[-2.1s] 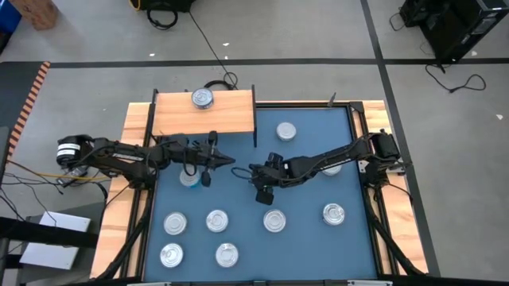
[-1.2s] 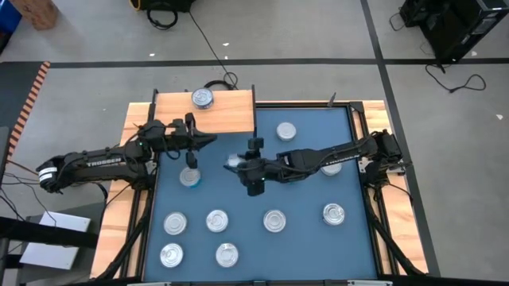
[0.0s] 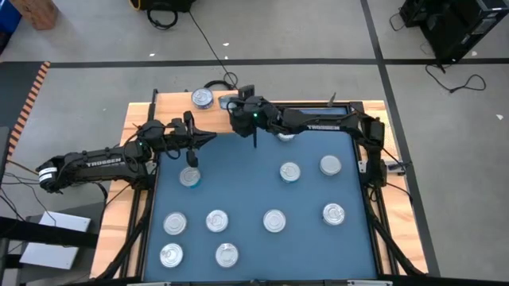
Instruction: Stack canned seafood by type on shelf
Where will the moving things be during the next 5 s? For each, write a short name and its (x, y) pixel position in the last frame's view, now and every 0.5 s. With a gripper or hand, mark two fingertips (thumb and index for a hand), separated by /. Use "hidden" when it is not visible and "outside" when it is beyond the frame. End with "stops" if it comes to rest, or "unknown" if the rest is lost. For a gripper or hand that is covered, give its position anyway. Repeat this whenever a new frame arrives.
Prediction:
human hand: outside (258, 283)/(256, 272) (258, 283)/(253, 263) (258, 284)/(255, 268) (257, 284)/(260, 280) outside outside outside outside outside (264, 284)/(264, 280)
robot's right gripper: (232, 107)/(232, 100) (232, 104)/(232, 96) (231, 101)/(233, 88) (230, 104)/(233, 90) (226, 98)/(230, 91) (235, 96)/(235, 96) (228, 102)/(228, 102) (228, 98)/(228, 98) (226, 90)/(226, 90) (231, 90)/(231, 90) (235, 96)/(235, 96)

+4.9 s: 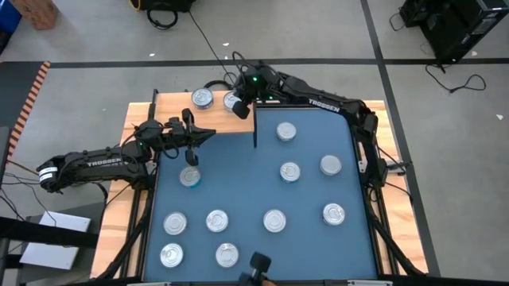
robot's left gripper: (216, 132)/(216, 132) (216, 132)/(216, 132) (216, 132)/(216, 132) (216, 132)/(216, 132) (216, 132)/(216, 132) (216, 132)/(216, 132) (216, 133)/(216, 134) (217, 141)/(217, 141) (219, 160)/(219, 160) (206, 189)/(206, 189) (188, 221)/(188, 221)
robot's right gripper: (234, 96)/(234, 96) (236, 96)/(236, 96) (236, 99)/(236, 99) (238, 97)/(238, 97) (238, 95)/(239, 95) (228, 104)/(228, 104) (230, 125)/(230, 125) (261, 153)/(261, 153) (271, 162)/(271, 161) (272, 163)/(272, 163) (272, 168)/(272, 168)

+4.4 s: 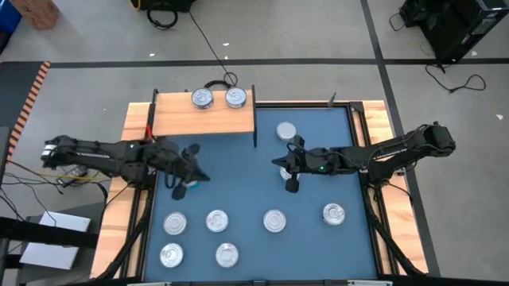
silver seafood can: (175, 223) hidden hidden hidden hidden hidden (224, 191) (231, 185) stops
robot's left gripper: (209, 181)/(209, 181) (191, 217)/(191, 217) (185, 223)/(185, 223) (178, 223)/(178, 223) (185, 217)/(185, 217) (205, 199)/(205, 199) (229, 188)/(229, 188) (240, 189)/(240, 189) (233, 190)/(233, 196) stops
robot's right gripper: (272, 163)/(272, 163) (272, 167)/(272, 167) (272, 170)/(272, 170) stops

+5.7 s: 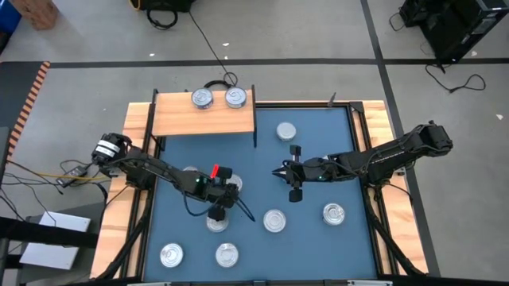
robot's left gripper: (232, 194)/(232, 194) (239, 190)/(239, 190) (241, 183)/(241, 183) (243, 180)/(243, 180) (237, 181)/(237, 181) (232, 184)/(231, 189) (228, 181)/(227, 187) (229, 185)/(229, 185) (235, 190)/(235, 190) (240, 182)/(240, 182) (243, 181)/(243, 181)
robot's right gripper: (273, 174)/(273, 172) (268, 182)/(268, 176) (255, 190)/(254, 178) (244, 186)/(243, 173) (243, 183)/(242, 174) (249, 186)/(247, 177) (249, 186)/(248, 177) (249, 186)/(248, 177) (249, 185)/(247, 175) (247, 191)/(244, 179) (243, 187)/(241, 176)

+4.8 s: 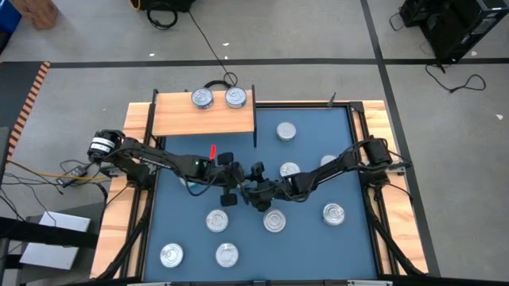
robot's left gripper: (242, 180)/(242, 180) (244, 182)/(244, 182) (233, 178)/(233, 184) (238, 167)/(238, 174) (237, 162)/(236, 168) (238, 164)/(237, 166) (240, 169)/(240, 170) (242, 166)/(242, 166) (242, 167)/(242, 167) (237, 176)/(236, 177) (237, 173)/(236, 179)
robot's right gripper: (245, 189)/(243, 177) (242, 184)/(241, 177) (242, 181)/(241, 176) (243, 184)/(242, 180) (245, 185)/(244, 180) (246, 182)/(245, 178) (251, 182)/(250, 174) (248, 178)/(247, 166) (246, 176)/(244, 164) (248, 180)/(246, 168) (249, 181)/(246, 170)

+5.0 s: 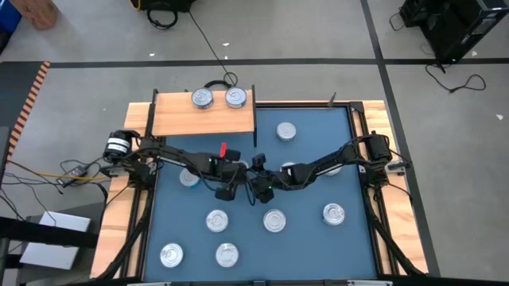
silver seafood can: (239, 168) (240, 167) (240, 170) hidden (239, 173) (240, 172) (240, 171) (238, 168) (243, 174) (248, 175) (252, 176)
robot's left gripper: (237, 173)/(236, 179) (236, 175)/(236, 175) (238, 178)/(238, 178) (240, 175)/(240, 175) (239, 173)/(239, 173) (236, 176)/(235, 182) (235, 174)/(233, 179) (236, 178)/(236, 178) (243, 181)/(243, 181) (247, 175)/(247, 175) (250, 175)/(250, 175)
robot's right gripper: (249, 181)/(246, 170) (249, 181)/(246, 170) (250, 177)/(248, 166) (247, 182)/(244, 169) (246, 183)/(244, 170) (255, 190)/(252, 179) (255, 189)/(252, 179) (254, 189)/(252, 178) (254, 189)/(251, 175) (252, 185)/(249, 171) (251, 179)/(249, 167)

